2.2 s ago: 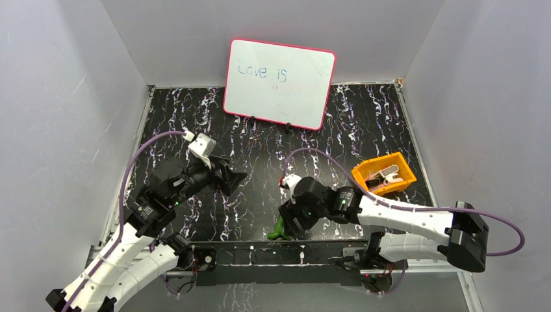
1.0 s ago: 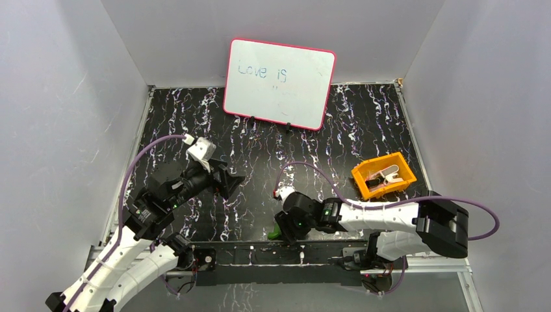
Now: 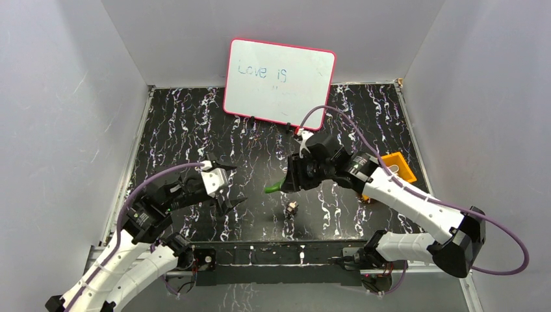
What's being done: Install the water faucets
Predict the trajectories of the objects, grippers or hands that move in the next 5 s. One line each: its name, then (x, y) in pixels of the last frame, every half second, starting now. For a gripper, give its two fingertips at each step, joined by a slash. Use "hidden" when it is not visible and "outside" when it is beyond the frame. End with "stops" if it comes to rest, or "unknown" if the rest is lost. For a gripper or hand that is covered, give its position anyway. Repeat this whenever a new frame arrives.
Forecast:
green faucet with chrome knob: (282, 184) (273, 181) (268, 177) (266, 174) (259, 167) (263, 165) (269, 165) (269, 162) (265, 157) stops
robot's left gripper: (237, 168)/(247, 196) (245, 167)/(251, 192) (251, 170)/(255, 190) (255, 176)/(257, 180) (254, 171)/(257, 175) (263, 166)/(265, 169) (269, 171)/(270, 175) (269, 170)/(270, 174) (267, 165)/(269, 173) (270, 167)/(274, 177) (270, 167)/(273, 177)
robot's right gripper: (283, 188)/(292, 186) (275, 181)/(284, 180) (263, 175)/(272, 176) (260, 173)/(268, 174) (273, 168)/(282, 159) (282, 175)/(287, 149) (277, 178)/(280, 155) (276, 178)/(277, 166) (276, 171)/(277, 162) (273, 169)/(274, 160) (273, 173)/(274, 165)

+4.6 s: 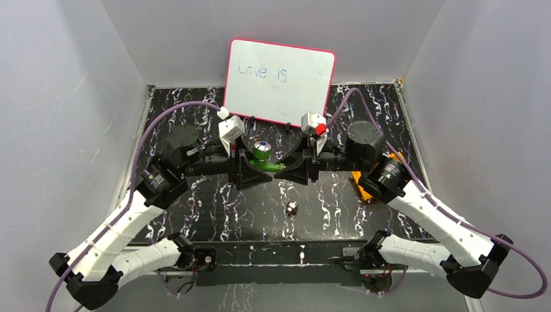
robot's left gripper: (269, 167)/(272, 177) (272, 172)/(273, 177) (274, 173)/(275, 178) (274, 174)/(274, 179) (273, 175)/(274, 180) (272, 173)/(273, 182) (273, 176)/(274, 186) (272, 181)/(272, 185) (273, 179)/(273, 183) (271, 178)/(272, 181) (269, 173)/(271, 177)
robot's right gripper: (274, 173)/(275, 164) (272, 174)/(273, 165) (278, 177)/(279, 164) (281, 181)/(282, 166) (278, 176)/(278, 169) (276, 177)/(276, 171) (277, 171)/(277, 165) (276, 171)/(277, 165) (275, 169)/(275, 162) (273, 168)/(273, 161) (287, 163)/(296, 151)

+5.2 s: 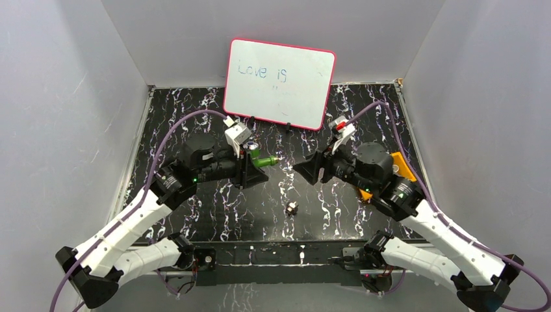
green faucet with chrome knob: (260, 158) (247, 168) (238, 174) (233, 173) (230, 173) (229, 172) (227, 170) (226, 169) (226, 169) (224, 169) (221, 170)
silver hex pipe fitting: (292, 208) (292, 208) (292, 208) (292, 208) (292, 208) (287, 200) (279, 192) (274, 196) (275, 198) hidden hidden
robot's left gripper: (265, 174)/(268, 177) (246, 187)/(250, 188) (240, 189)/(245, 189) (235, 185)/(239, 186) (235, 185)/(239, 186) (233, 183)/(238, 184) (232, 182)/(237, 183) (232, 181)/(237, 182) (232, 181)/(237, 182) (230, 181)/(234, 182) (225, 182)/(230, 183)
robot's right gripper: (293, 165)/(305, 157) (301, 193)/(317, 193) (292, 200)/(309, 203) (289, 200)/(303, 206) (288, 206)/(298, 211) (285, 192)/(294, 192) (273, 191)/(282, 185) (269, 199)/(277, 192) (267, 195)/(280, 184) (269, 188)/(287, 183) (261, 194)/(281, 195)

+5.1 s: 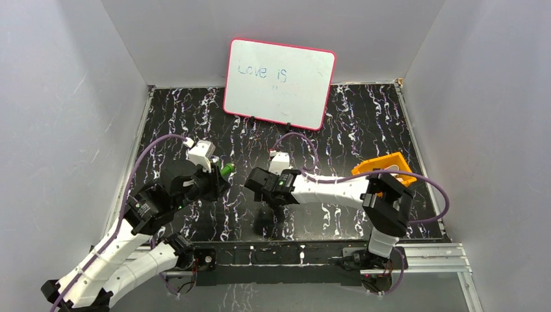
green faucet with chrome knob: (220, 171) (220, 171) (220, 171) (221, 172) (225, 167) (230, 158) (234, 156) (228, 156) stops
robot's left gripper: (225, 183)/(229, 184) (224, 183)/(228, 184) (224, 184)/(229, 185) (225, 184)/(230, 185) (229, 184)/(234, 185) (237, 172)/(242, 173) (250, 173)/(253, 175) (239, 169)/(242, 171) stops
robot's right gripper: (262, 194)/(283, 196) (267, 196)/(286, 198) (269, 201)/(285, 201) (272, 200)/(283, 200) (276, 192)/(287, 189) (285, 182)/(293, 173) (284, 186)/(288, 172) (283, 183)/(292, 175) (288, 214)/(297, 209) (287, 217)/(297, 212) (282, 216)/(298, 209)

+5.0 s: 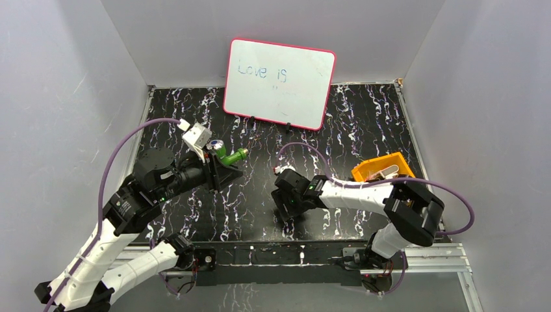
green faucet with chrome knob: (226, 155) (226, 155) (226, 155) (226, 155) (231, 154) (238, 151) (247, 152) (251, 161) stops
silver hex pipe fitting: hidden hidden hidden hidden hidden hidden (297, 165) (294, 170) (290, 172) stops
robot's left gripper: (239, 169)/(243, 171) (239, 169)/(243, 171) (239, 169)/(243, 171) (239, 169)/(243, 172) (240, 168)/(244, 171) (250, 168)/(254, 170) (265, 173)/(266, 177) (266, 183)/(265, 188) stops
robot's right gripper: (282, 216)/(298, 209) (284, 214)/(298, 208) (284, 215)/(297, 209) (285, 216)/(297, 209) (288, 217)/(298, 211) (285, 171)/(294, 161) (286, 177)/(289, 158) (283, 178)/(285, 158) (280, 181)/(281, 161) stops

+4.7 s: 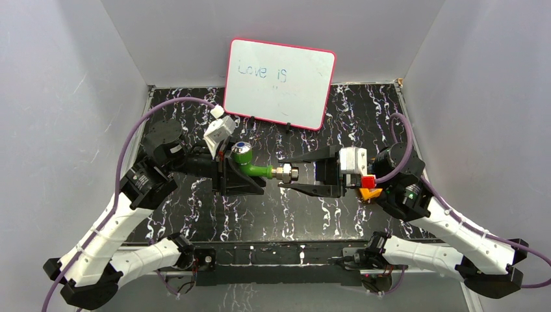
silver hex pipe fitting: (288, 173) (288, 171) (288, 169) (287, 166) (285, 163) (283, 163) (280, 165) (276, 169) (274, 171) stops
robot's left gripper: (266, 186)/(265, 191) (266, 186)/(265, 191) (266, 184)/(265, 189) (266, 182)/(265, 187) (266, 179)/(265, 184) (264, 176)/(264, 182) (262, 174)/(262, 180) stops
robot's right gripper: (278, 182)/(278, 162) (277, 181)/(277, 161) (275, 177)/(277, 160) (276, 171)/(277, 159) (275, 165)/(275, 160) (273, 162)/(274, 162) (271, 163)/(272, 164) (268, 165)/(270, 168) (267, 165)/(269, 168) (265, 164)/(267, 166) (272, 158)/(274, 158)

